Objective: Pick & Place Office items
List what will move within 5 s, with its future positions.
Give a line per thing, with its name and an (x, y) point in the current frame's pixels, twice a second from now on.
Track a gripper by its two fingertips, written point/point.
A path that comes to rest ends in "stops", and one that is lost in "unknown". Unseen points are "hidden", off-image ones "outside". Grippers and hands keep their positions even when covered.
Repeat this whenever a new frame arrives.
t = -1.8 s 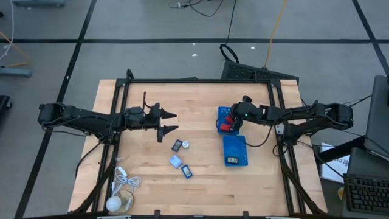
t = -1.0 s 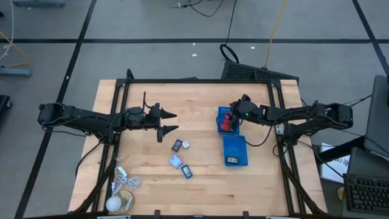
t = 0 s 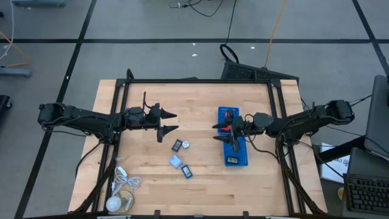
dark digital thermometer: (177, 145) (177, 145) (177, 145) (177, 145) (177, 145) (177, 145) (177, 145) (178, 144) (177, 138) (187, 136) (187, 138)
robot's left gripper: (177, 116)/(179, 126) (177, 116)/(179, 126) (177, 116)/(179, 126) (178, 114)/(179, 123) (174, 129)/(176, 138) (171, 139)/(176, 147) (176, 142)/(181, 149) (175, 143)/(178, 148) (179, 139)/(180, 140) (189, 137)/(189, 139) (189, 138)/(190, 140)
robot's right gripper: (213, 136)/(212, 127) (215, 138)/(213, 130) (216, 138)/(214, 130) (216, 138)/(214, 130) (216, 138)/(214, 130) (215, 133)/(215, 125) (215, 133)/(215, 125) (215, 133)/(215, 125) (213, 135)/(213, 127) (198, 139)/(198, 131) (189, 142)/(189, 134)

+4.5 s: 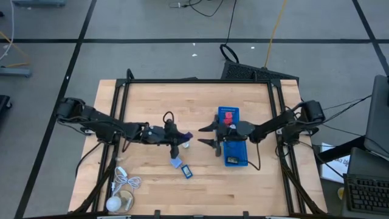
dark digital thermometer: (187, 136) (187, 138) (188, 139) (188, 140) (188, 140) (190, 141) (211, 145) (233, 147) (232, 148) stops
robot's left gripper: (189, 137)/(189, 139) (189, 138)/(190, 140) (190, 140)/(190, 141) (191, 141)/(191, 143) (190, 137)/(192, 145) (190, 136)/(192, 146) (189, 132)/(191, 142) (187, 129)/(190, 140) (187, 129)/(190, 139) (187, 129)/(190, 139) (187, 135)/(189, 145)
robot's right gripper: (198, 139)/(198, 131) (189, 142)/(189, 134) (189, 142)/(188, 135) (189, 141)/(189, 138) (189, 141)/(189, 138) (192, 141)/(192, 139) (211, 146)/(211, 143) (231, 148)/(231, 145) (233, 148)/(234, 142) (230, 156)/(230, 149) (220, 142)/(220, 134)

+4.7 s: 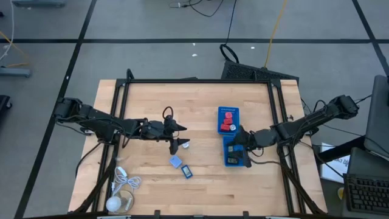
small round white item: (185, 145) (185, 145) (185, 145) (186, 145) (186, 145) (188, 145) (190, 148) (190, 149) (193, 152) stops
robot's left gripper: (187, 129)/(190, 139) (184, 141)/(185, 151) (182, 141)/(185, 150) (187, 141)/(190, 151) (186, 141)/(189, 149) (190, 142)/(191, 147) (192, 147)/(192, 148) (190, 146)/(192, 153) (190, 145)/(191, 155) (191, 146)/(192, 156) (193, 147)/(193, 157)
robot's right gripper: (226, 153)/(225, 146) (220, 137)/(220, 130) (220, 134)/(221, 127) stops

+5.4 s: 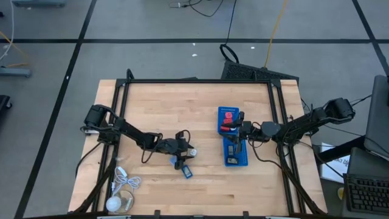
dark digital thermometer: (231, 150) (233, 150) (239, 148) hidden hidden (239, 148) stops
small round white item: (193, 152) (198, 152) (216, 153) (216, 152) hidden hidden hidden hidden hidden hidden hidden
robot's left gripper: (194, 148)/(194, 157) (194, 149)/(194, 153) (199, 144)/(199, 145) (200, 145)/(200, 146) (200, 144)/(200, 145) (199, 145)/(199, 146) (199, 145)/(199, 146) (199, 145)/(199, 146) (199, 145)/(199, 146) (199, 145)/(199, 146) (193, 145)/(193, 147)
robot's right gripper: (219, 132)/(220, 125) (219, 132)/(220, 125) (218, 133)/(219, 126) (211, 145)/(212, 138) (212, 156)/(214, 145) (212, 155)/(214, 147) (212, 151)/(213, 146) (230, 116)/(234, 112) (232, 116)/(235, 113) (230, 119)/(236, 113) (223, 120)/(229, 112)

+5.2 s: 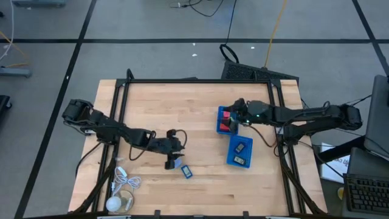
light blue square item: (176, 161) (176, 161) (182, 161) (187, 161) (188, 160) (186, 156) (184, 150) (182, 150) hidden hidden hidden
robot's left gripper: (186, 148)/(186, 153) (176, 156)/(173, 166) (179, 158)/(176, 168) (184, 156)/(184, 166) (187, 149)/(187, 159) (178, 142)/(179, 152) (179, 142)/(182, 152) (176, 146)/(180, 155) (173, 144)/(178, 153) (170, 145)/(176, 153) (171, 146)/(175, 154)
robot's right gripper: (218, 119)/(222, 109) (212, 130)/(214, 117) (209, 131)/(210, 119) stops

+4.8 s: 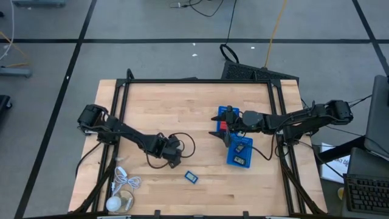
light blue square item: hidden hidden (187, 132) (192, 137) (194, 142) (196, 146) (198, 150) (199, 145) (215, 125) (229, 114) (231, 114)
robot's left gripper: (170, 146)/(175, 154) (173, 140)/(176, 148) (188, 128)/(190, 135) (192, 133)/(194, 141) (194, 141)/(196, 148) (199, 147)/(200, 153) (199, 148)/(199, 154) (197, 138)/(197, 151) (192, 132)/(192, 143) stops
robot's right gripper: (209, 131)/(210, 119) (207, 132)/(209, 120) (194, 132)/(197, 124) (193, 142)/(193, 130) (197, 152)/(194, 139) (196, 150)/(194, 141) (196, 152)/(195, 146) (197, 150)/(196, 144) (215, 125)/(216, 120) (233, 117)/(235, 113) (235, 118)/(237, 114)

